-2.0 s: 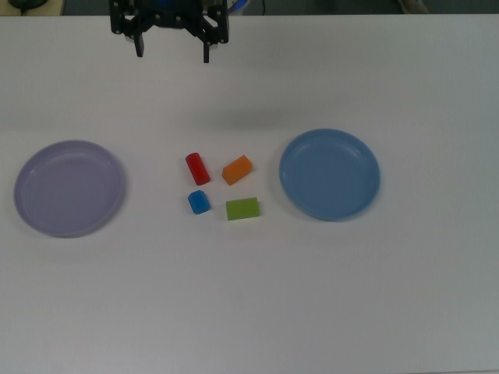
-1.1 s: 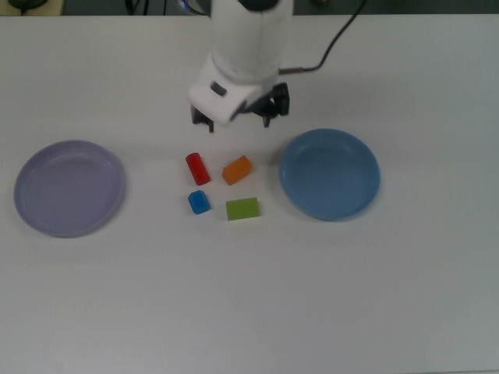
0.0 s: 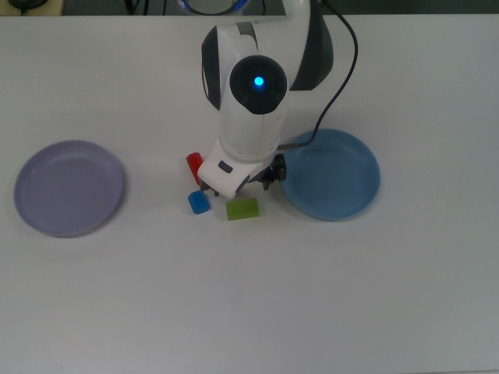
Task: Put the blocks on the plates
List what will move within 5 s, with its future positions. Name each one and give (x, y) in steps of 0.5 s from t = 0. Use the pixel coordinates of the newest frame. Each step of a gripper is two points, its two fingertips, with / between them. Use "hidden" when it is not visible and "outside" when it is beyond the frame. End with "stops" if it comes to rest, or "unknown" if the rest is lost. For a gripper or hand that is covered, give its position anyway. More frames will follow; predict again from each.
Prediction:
green rectangular block: (242, 209) (242, 209) (239, 210) (286, 185) (318, 176) stops
gripper: (219, 192)/(263, 186) (222, 209)/(263, 205) (224, 210)/(255, 208) (269, 183)/(300, 178) (301, 176)/(331, 172) (300, 179)/(339, 174) (269, 178)/(314, 177) (202, 188)/(245, 178) (208, 177)/(245, 156) (210, 171)/(246, 149) (220, 169)/(254, 146)

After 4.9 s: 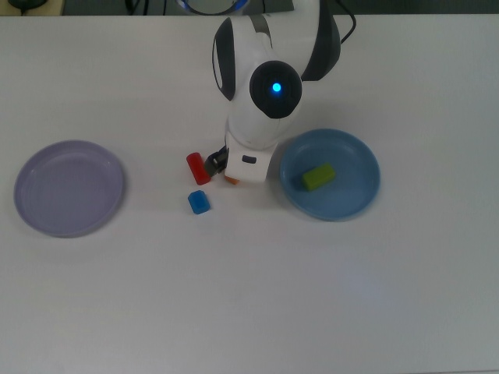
orange rectangular block: (237, 170) (239, 170) (237, 175) (237, 175) hidden (243, 178) (260, 170) (302, 153) (321, 153) stops
gripper: (219, 169)/(254, 146) (225, 167)/(248, 152) (225, 167)/(243, 156) (220, 168)/(251, 153) (220, 173)/(257, 159) (228, 179)/(249, 171) (236, 174)/(250, 169) (306, 144)/(320, 138) (322, 157)/(342, 149) (286, 165)/(327, 155) (180, 186)/(226, 181)

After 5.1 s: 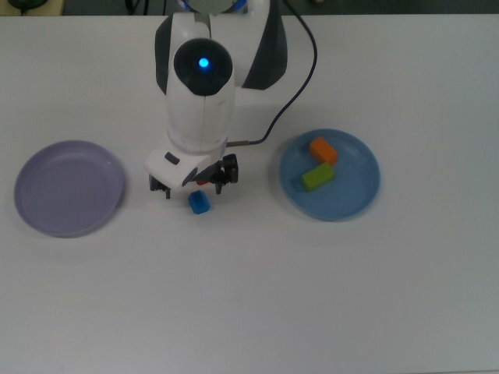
blue cube: (199, 202) (196, 202) (191, 203) (189, 202) (183, 201) (71, 184) (76, 191) stops
red cylinder: (198, 168) hidden hidden hidden (198, 168) (198, 168) (198, 168) (198, 168) (198, 168) (198, 168) (183, 167)
gripper: (171, 194)/(217, 190) (178, 215)/(209, 212) (181, 214)/(202, 212) (176, 210)/(204, 207) (175, 207)/(193, 205) (64, 190)/(84, 190) (60, 191)/(91, 191) (62, 175)/(110, 174) (142, 158)/(186, 145) (172, 161)/(206, 149) (182, 168)/(204, 161)

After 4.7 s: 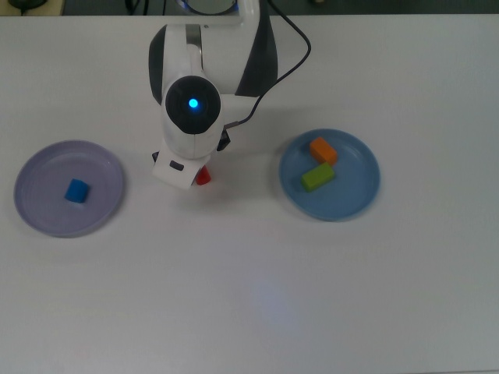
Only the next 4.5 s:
red cylinder: (198, 168) (172, 167) (130, 160) (96, 161) (98, 174) (103, 180) stops
gripper: (178, 164)/(205, 154) (183, 168)/(198, 164) (110, 154)/(127, 151) (89, 151)/(105, 149) (86, 168)/(104, 166) (74, 168)/(115, 165) (106, 126)/(157, 119) (159, 76)/(213, 73) outside outside

